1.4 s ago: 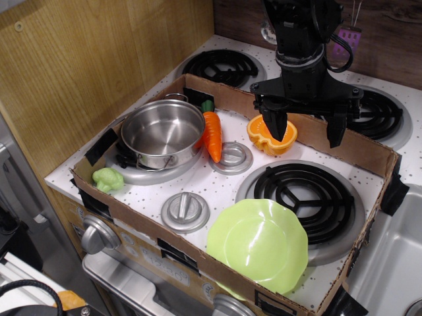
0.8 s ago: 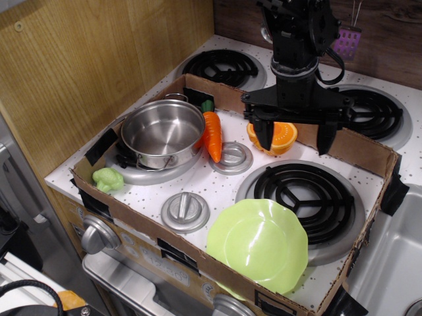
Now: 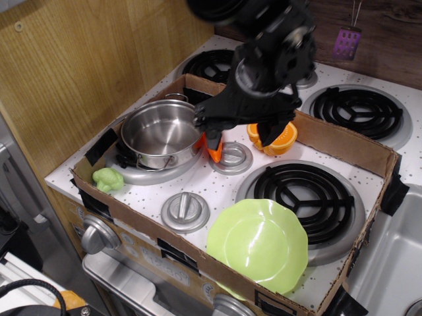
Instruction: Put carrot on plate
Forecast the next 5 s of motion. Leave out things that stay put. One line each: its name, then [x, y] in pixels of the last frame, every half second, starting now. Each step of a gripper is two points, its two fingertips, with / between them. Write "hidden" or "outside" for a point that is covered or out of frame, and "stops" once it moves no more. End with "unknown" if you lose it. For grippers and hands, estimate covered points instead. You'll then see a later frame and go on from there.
orange toy carrot: [212, 132] [212, 132] [212, 132] [213, 129] [214, 124] hidden [269, 144] [273, 178] [258, 219] [242, 265] [242, 265]
black robot gripper: [214, 149]/[265, 145] [210, 157]/[261, 153] [207, 165]/[256, 161] [208, 167]/[245, 164] [212, 163]/[227, 161] [229, 147]/[244, 145] [277, 163]/[288, 157] [306, 199]/[314, 190] [297, 237]/[303, 226] [294, 258]/[315, 219] [322, 217]/[340, 197]

